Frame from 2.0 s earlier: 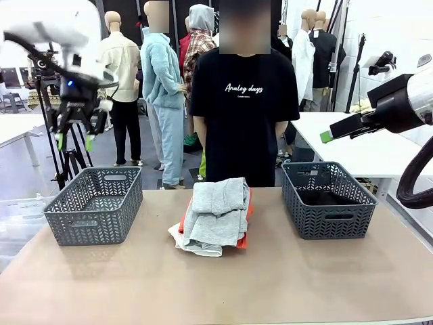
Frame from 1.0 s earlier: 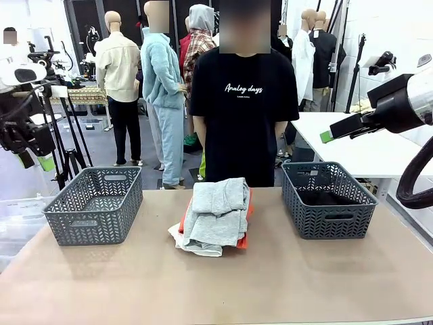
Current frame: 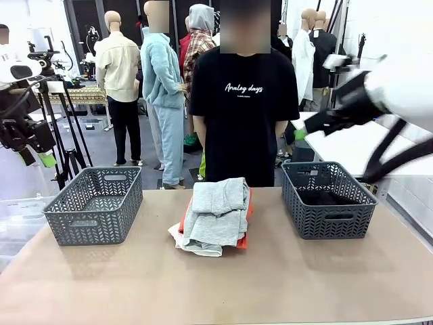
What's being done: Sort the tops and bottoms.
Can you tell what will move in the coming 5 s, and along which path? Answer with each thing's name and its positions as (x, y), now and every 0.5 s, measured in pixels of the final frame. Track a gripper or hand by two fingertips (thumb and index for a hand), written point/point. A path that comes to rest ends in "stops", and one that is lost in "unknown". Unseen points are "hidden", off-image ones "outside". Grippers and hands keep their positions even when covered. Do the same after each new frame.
grey shirt: (217, 212) (217, 212) (217, 212) (217, 212) (217, 212) (217, 212) (217, 213) (218, 213) (218, 213) (217, 212) (218, 190)
robot's right gripper: (322, 135)/(297, 136) (261, 144)/(240, 143) (270, 133)/(247, 133) (254, 150)/(231, 154) (240, 167)/(218, 171) (234, 177)/(213, 183) (235, 183)/(216, 193) (237, 189)/(221, 196) (231, 192)/(225, 194) (227, 189)/(225, 190) (222, 151)/(219, 151)

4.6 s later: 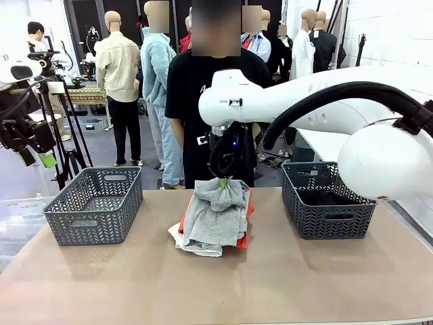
grey shirt: (217, 211) (218, 185) (218, 158) (219, 142) (219, 142) (220, 141) (220, 141) (220, 141) (220, 141) (219, 140) (200, 135)
hand on the left: outside outside outside outside outside outside (144, 142)/(133, 146) (123, 148)/(113, 159) (122, 147)/(113, 159) (119, 143)/(110, 153) (119, 139)/(111, 149)
robot's right gripper: (226, 186)/(224, 187) (223, 138)/(220, 138) (221, 103)/(218, 104) (222, 104)/(219, 105) (222, 104)/(219, 105) (222, 104)/(219, 105) (222, 104)/(219, 105) (222, 104)/(219, 105) (222, 104)/(219, 105) (222, 104)/(219, 105) (194, 95)/(191, 96)

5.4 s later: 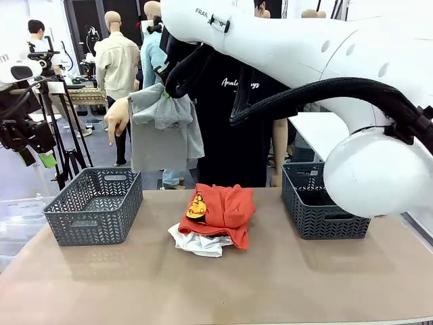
grey shirt: (164, 130) (176, 127) (131, 141) (129, 141) (127, 142) (113, 160) (101, 176) (93, 192) (97, 198) (98, 201) (99, 211)
hand on the left: (118, 135)/(111, 145) (118, 138)/(112, 148) outside outside outside (185, 173)/(179, 181) outside outside outside outside outside
robot's right gripper: (171, 95)/(168, 96) (178, 92)/(175, 92) (136, 105)/(133, 106) (132, 107)/(129, 108) (130, 107)/(127, 109) (116, 131)/(113, 132) (96, 144)/(93, 145) (101, 158)/(98, 159) (109, 169)/(107, 170) (113, 160)/(104, 167) (114, 143)/(97, 157)

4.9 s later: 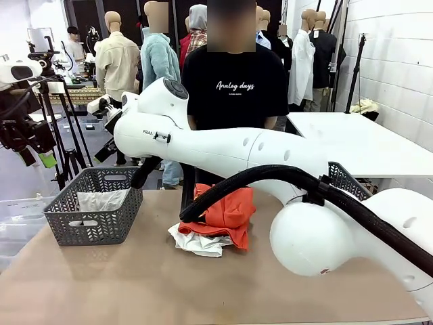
robot's right gripper: (114, 146)/(98, 159) (115, 141)/(97, 156) (115, 141)/(97, 156) (115, 141)/(97, 156) (115, 141)/(97, 156) (121, 137)/(102, 151) (135, 121)/(112, 131) (136, 122)/(113, 132) (176, 117)/(150, 119) (180, 111)/(149, 106) (191, 123)/(155, 117)

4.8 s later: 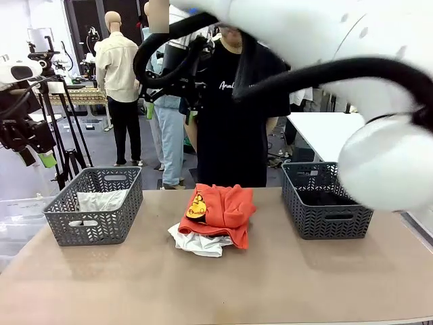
robot's left gripper: (50, 166)/(32, 164) (50, 166)/(32, 164) (50, 166)/(32, 164) (50, 166)/(32, 164) (50, 166)/(32, 164) (50, 166)/(32, 164) (50, 166)/(32, 164) (50, 166)/(32, 164) (96, 163)/(80, 159) (149, 168)/(133, 164) (158, 170)/(141, 169)
robot's right gripper: (186, 124)/(151, 118) (192, 129)/(157, 125) (265, 148)/(232, 154) (300, 158)/(255, 150) (298, 158)/(253, 151) (369, 163)/(329, 167) (430, 197)/(396, 208) (417, 177)/(384, 190) stops

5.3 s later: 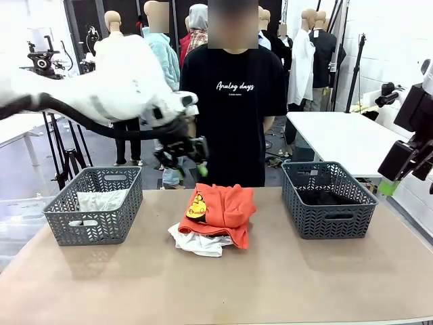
robot's left gripper: (205, 174)/(186, 177) (230, 177)/(205, 179) (231, 179)/(203, 181) (232, 180)/(204, 182) (240, 201)/(213, 200) (235, 196)/(209, 194) (236, 192)/(210, 193) (234, 195)/(208, 197) (228, 202)/(211, 202) (222, 203)/(218, 203) (222, 202)/(221, 202)

